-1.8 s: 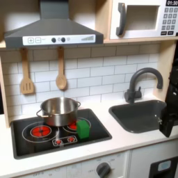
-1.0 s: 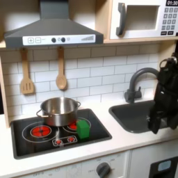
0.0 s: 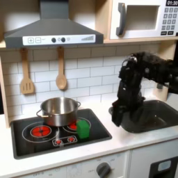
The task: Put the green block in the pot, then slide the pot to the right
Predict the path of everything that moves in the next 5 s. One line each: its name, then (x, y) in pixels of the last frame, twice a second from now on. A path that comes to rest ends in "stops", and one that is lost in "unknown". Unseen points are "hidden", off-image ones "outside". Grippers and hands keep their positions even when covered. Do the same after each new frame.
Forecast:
gripper: (125, 119) (111, 117) (96, 114) (88, 115) (88, 117) (90, 119) (87, 118) (84, 121) (82, 126) (84, 128) (83, 130)

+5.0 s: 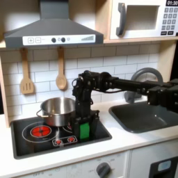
green block: (83, 129) (85, 129) (86, 125) (85, 115) (81, 102) (72, 97) (65, 98) (63, 99) (63, 110) (64, 113) (65, 114)
gripper: (83, 130) (83, 130) (85, 128) (84, 114) (79, 99) (67, 97) (62, 98) (60, 99) (61, 99) (62, 102) (65, 106)

